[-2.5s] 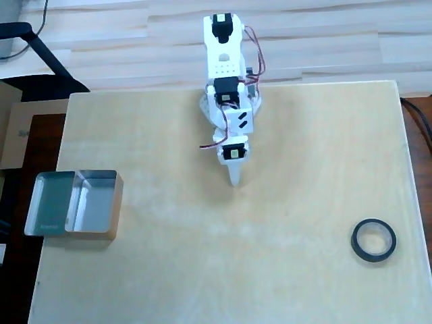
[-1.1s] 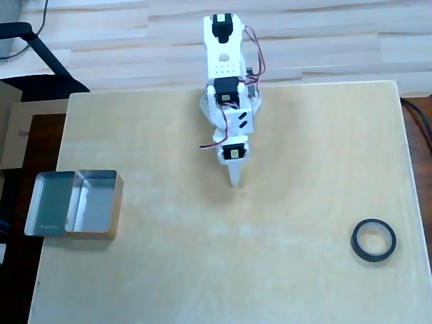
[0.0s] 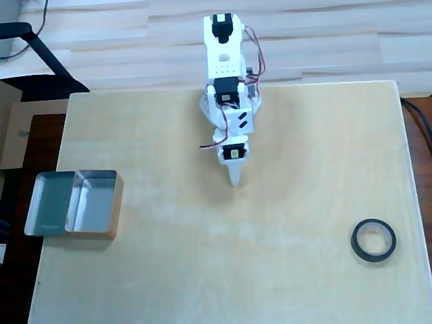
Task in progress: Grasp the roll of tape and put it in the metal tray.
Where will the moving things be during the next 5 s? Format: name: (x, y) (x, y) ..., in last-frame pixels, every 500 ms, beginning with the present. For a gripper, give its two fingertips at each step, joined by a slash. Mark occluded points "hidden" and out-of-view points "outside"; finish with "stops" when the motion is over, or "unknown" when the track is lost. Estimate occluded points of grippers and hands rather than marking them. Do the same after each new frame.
gripper: (236, 185)/(236, 185) (236, 185)/(236, 185) (236, 185)/(236, 185) (236, 185)/(236, 185) (236, 186)/(236, 186) (234, 170)/(234, 170) (264, 142)/(264, 142) (325, 184)/(325, 184) (362, 198)/(362, 198) (380, 211)/(384, 215) (379, 217)/(390, 232)

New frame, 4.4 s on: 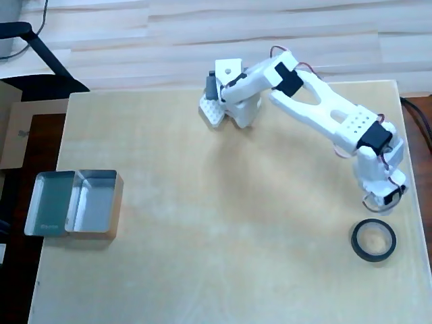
black tape roll: (373, 240) (373, 240) (373, 240) (369, 242) (368, 242) (360, 242) (383, 242) (234, 255) (167, 213) (101, 170) (96, 182)
gripper: (379, 207)/(381, 210) (382, 214)/(393, 228) (351, 223)/(358, 240) (350, 225)/(357, 241) (350, 225)/(356, 240) (349, 225)/(350, 226) (377, 228)/(378, 229) (256, 243)/(256, 244) (105, 173)/(104, 173) (116, 163)/(115, 164) (104, 170)/(103, 170)

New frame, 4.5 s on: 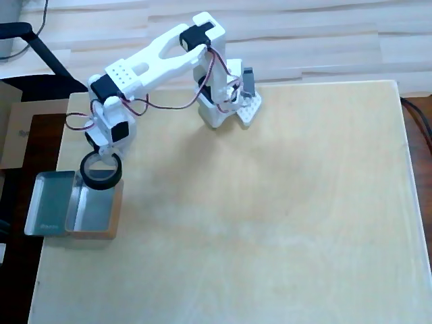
black tape roll: (101, 170) (96, 182) (91, 193) (88, 203) stops
gripper: (116, 163)/(115, 164) (104, 170)/(103, 170) (101, 189)/(99, 190) (101, 189)/(89, 195) (66, 195)/(51, 199) (101, 220)/(99, 220) (112, 227)/(112, 227) (121, 231)/(121, 231) (230, 207)/(230, 207) (241, 135)/(241, 135) (241, 160)/(241, 160)

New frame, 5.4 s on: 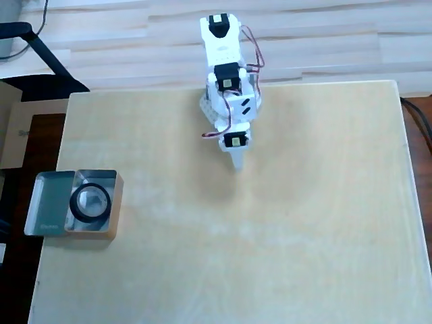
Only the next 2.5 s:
gripper: (241, 169)/(241, 169) (242, 177)/(242, 177) (243, 182)/(243, 182) stops

